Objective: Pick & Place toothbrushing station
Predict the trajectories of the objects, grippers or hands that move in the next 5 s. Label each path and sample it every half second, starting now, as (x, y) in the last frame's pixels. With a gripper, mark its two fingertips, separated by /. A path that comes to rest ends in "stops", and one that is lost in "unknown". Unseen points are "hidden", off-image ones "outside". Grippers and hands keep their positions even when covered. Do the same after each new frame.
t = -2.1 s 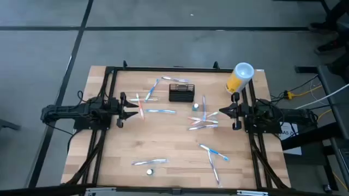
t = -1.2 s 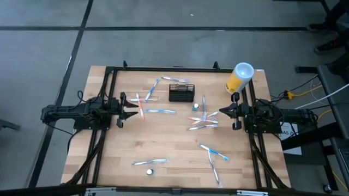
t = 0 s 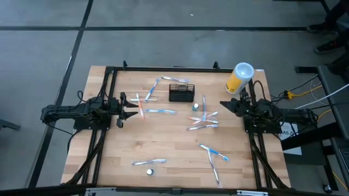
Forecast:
robot's left gripper: (139, 107)/(139, 113) (136, 102)/(135, 107) (104, 88)/(99, 93) (83, 83)/(80, 92) (114, 56)/(114, 63) (109, 62)/(113, 64) (111, 71)/(115, 72) stops
robot's right gripper: (220, 102)/(220, 102) (237, 94)/(236, 94) (253, 102)/(253, 101) (245, 83)/(245, 82) (219, 90)/(219, 89) (203, 102)/(207, 101) (197, 107)/(205, 106) (196, 106)/(204, 105) (193, 106)/(201, 105) (192, 107)/(200, 107) (194, 106)/(198, 106)

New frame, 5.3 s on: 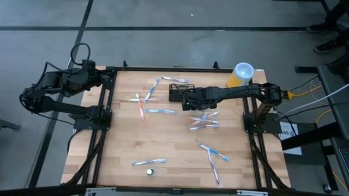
robot's right gripper: (194, 106)/(197, 106) (182, 98)/(185, 98) (183, 82)/(186, 82) (183, 84)/(186, 84) (183, 82)/(186, 82) (183, 83)/(186, 83) (182, 84)/(185, 83) (183, 84)/(186, 83) (183, 84)/(187, 83) (182, 85)/(186, 84) (180, 86)/(184, 85)

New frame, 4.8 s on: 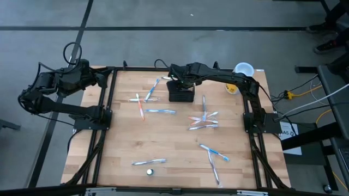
robot's left gripper: (108, 68)/(112, 70) (108, 68)/(112, 70) (108, 68)/(112, 70) (108, 68)/(112, 70) (108, 68)/(112, 70) (108, 68)/(112, 70) (108, 68)/(112, 70) (107, 67)/(111, 69) (107, 67)/(111, 69) (107, 67)/(111, 69) (123, 79)/(127, 83)
robot's right gripper: (179, 87)/(184, 86) (182, 85)/(186, 84) (181, 83)/(186, 82) (182, 82)/(186, 80) (183, 84)/(188, 82) (184, 83)/(188, 81) (185, 82)/(190, 80) (184, 83)/(189, 81) (185, 82)/(189, 80) (174, 83)/(178, 81) (185, 70)/(188, 67)

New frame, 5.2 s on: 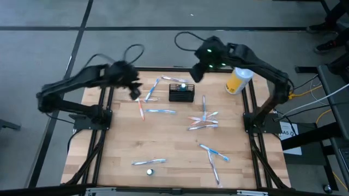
small teal bottle with white cap: (151, 172) (151, 172) hidden hidden hidden (159, 182) stops
wrapped purple toothbrush: (176, 79) (176, 79) (176, 79) (176, 79) (175, 77) (174, 74) (176, 70) (178, 65) (180, 64) (179, 74) (179, 73)
robot's left gripper: (140, 79)/(143, 83) (156, 73)/(158, 77) (162, 69)/(163, 73) (165, 71)/(166, 74) (165, 76)/(165, 79) (161, 77)/(161, 77) (164, 69)/(164, 69) (168, 69)/(168, 69) (166, 77)/(166, 77) (168, 87)/(168, 87) (169, 88)/(169, 89)
robot's right gripper: (191, 71)/(194, 68) (219, 78)/(221, 75) (224, 81)/(227, 77) (225, 81)/(228, 77) (225, 84)/(227, 81) (225, 85)/(227, 82) (219, 88)/(222, 84) (216, 82)/(219, 79) (203, 70)/(207, 67) (186, 67)/(188, 64) (182, 67)/(184, 64)

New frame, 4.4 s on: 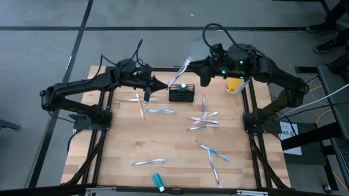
wrapped purple toothbrush: (179, 73) (179, 74) (177, 68) (175, 70) (175, 72) (178, 75) (178, 75) (179, 74) (185, 74) (189, 83) (190, 83)
robot's left gripper: (167, 87)/(167, 87) (168, 88)/(168, 88) (167, 83)/(167, 83) (164, 85)/(164, 85) (164, 88)/(164, 88) (167, 89)/(167, 89) (168, 91)/(168, 91) (167, 89)/(167, 90) (154, 79)/(156, 85) (142, 78)/(142, 83) (137, 78)/(138, 83)
robot's right gripper: (187, 67)/(189, 64) (182, 67)/(184, 64) (185, 66)/(186, 65) (185, 65)/(190, 60) (185, 62)/(189, 58) (182, 62)/(186, 58) (182, 62)/(184, 60) (182, 59)/(182, 59) (187, 60)/(187, 60) (188, 72)/(188, 72) (194, 70)/(194, 70)

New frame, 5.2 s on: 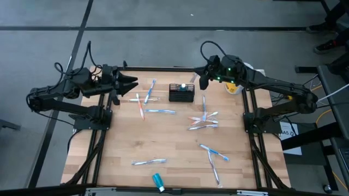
wrapped purple toothbrush: (191, 81) (191, 83) (192, 84) (193, 85) (193, 86) (192, 87) (190, 89) stops
robot's left gripper: (137, 79)/(138, 83) (138, 81)/(138, 85) (141, 83)/(141, 88) (141, 83)/(141, 88) (141, 84)/(141, 88) (141, 84)/(141, 89) (142, 87)/(143, 92) (143, 87)/(144, 91) (140, 87)/(141, 92) (138, 90)/(138, 95) (137, 88)/(137, 93)
robot's right gripper: (193, 70)/(193, 70) (193, 72)/(193, 72) (194, 70)/(194, 70) (196, 74)/(196, 74) (199, 71)/(200, 71) (195, 73)/(198, 71) (199, 89)/(201, 87) (206, 119)/(209, 118) (203, 125)/(207, 124) (203, 122)/(207, 122) (196, 124)/(196, 124)

